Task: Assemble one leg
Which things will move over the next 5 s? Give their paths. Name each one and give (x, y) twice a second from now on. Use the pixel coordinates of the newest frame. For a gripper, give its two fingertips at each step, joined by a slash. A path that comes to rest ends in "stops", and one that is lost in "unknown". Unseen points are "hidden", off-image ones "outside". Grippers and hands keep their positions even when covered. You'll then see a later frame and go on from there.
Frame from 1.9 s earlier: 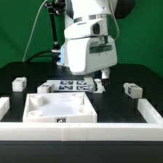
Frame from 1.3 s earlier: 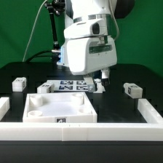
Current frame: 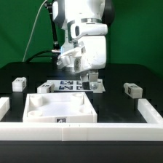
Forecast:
white square tabletop: (59, 109) (59, 109) (59, 109) (59, 109) (59, 109) (59, 110) (59, 104) (66, 103) (74, 102) (83, 105) (92, 108)
gripper: (92, 89)/(86, 89) (93, 89)/(85, 89) (85, 88)/(79, 89) (64, 91)/(62, 91) (64, 101)/(62, 99) (63, 100)/(63, 99) (63, 100)/(63, 99) (73, 97)/(73, 97) (86, 98)/(86, 97) (94, 99)/(94, 98) (96, 99)/(96, 99)

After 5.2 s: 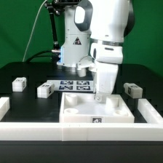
white square tabletop: (95, 109) (105, 112) (111, 112) (115, 113) stops
gripper: (97, 100)/(97, 99) (109, 102)/(108, 101) (115, 103)/(114, 102) (116, 106)/(113, 99) (116, 106)/(113, 98) (119, 95)/(116, 88) (121, 83)/(119, 78) (117, 83)/(127, 80) (123, 82)/(142, 81) (121, 82)/(139, 81) (124, 81)/(141, 80)

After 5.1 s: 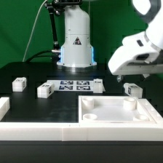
white table leg with tags: (133, 90) (133, 90) (133, 90) (133, 90) (133, 90) (133, 90) (133, 90) (133, 89) (131, 81) (130, 76) (131, 76)
gripper: (122, 80)/(139, 79) (121, 83)/(139, 85) (122, 83)/(140, 85) (122, 83)/(140, 84) (126, 84)/(145, 85) (125, 88)/(143, 89) (128, 88)/(139, 89) (130, 89)/(138, 89) (127, 76)/(135, 77) (127, 75)/(136, 75) (124, 73)/(133, 74)

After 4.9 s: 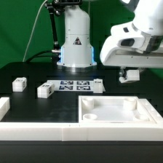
white table leg with tags: (130, 76) (133, 74) (135, 73) (137, 70) (138, 69) (139, 69) (139, 69) (138, 70) (137, 82) (136, 86) (141, 91)
gripper: (124, 75)/(133, 76) (127, 74)/(136, 73) (130, 69)/(139, 69) (129, 70)/(139, 70) (132, 67)/(142, 67) (132, 68)/(143, 68) (132, 68)/(142, 68) (132, 69)/(142, 69) (130, 82)/(141, 82) (128, 86)/(139, 86) (139, 91)/(149, 91)

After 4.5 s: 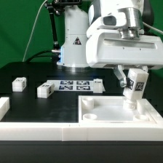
white table leg with tags: (136, 86) (141, 91) (146, 96) (145, 98) (144, 100) (146, 101) stops
gripper: (128, 86)/(139, 86) (139, 91)/(149, 91) (138, 95)/(148, 95) (139, 97)/(149, 97) (137, 99)/(147, 98) (131, 99)/(152, 98) (130, 99)/(153, 98) (131, 88)/(155, 87) (131, 93)/(154, 90) (135, 92)/(159, 87) (140, 91)/(153, 89)

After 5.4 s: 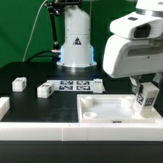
white table leg with tags: (145, 101) (144, 101) (142, 101) (142, 101) (142, 102) (142, 102) (142, 102) (142, 102) (143, 102) stops
gripper: (141, 91)/(152, 89) (137, 90)/(151, 90) (136, 90)/(149, 91) (142, 90)/(152, 93) (138, 90)/(158, 94) (131, 94)/(161, 95) (132, 95)/(161, 93) (138, 95)/(150, 94) (137, 95)/(150, 94) (138, 95)/(151, 96) (141, 94)/(150, 97)

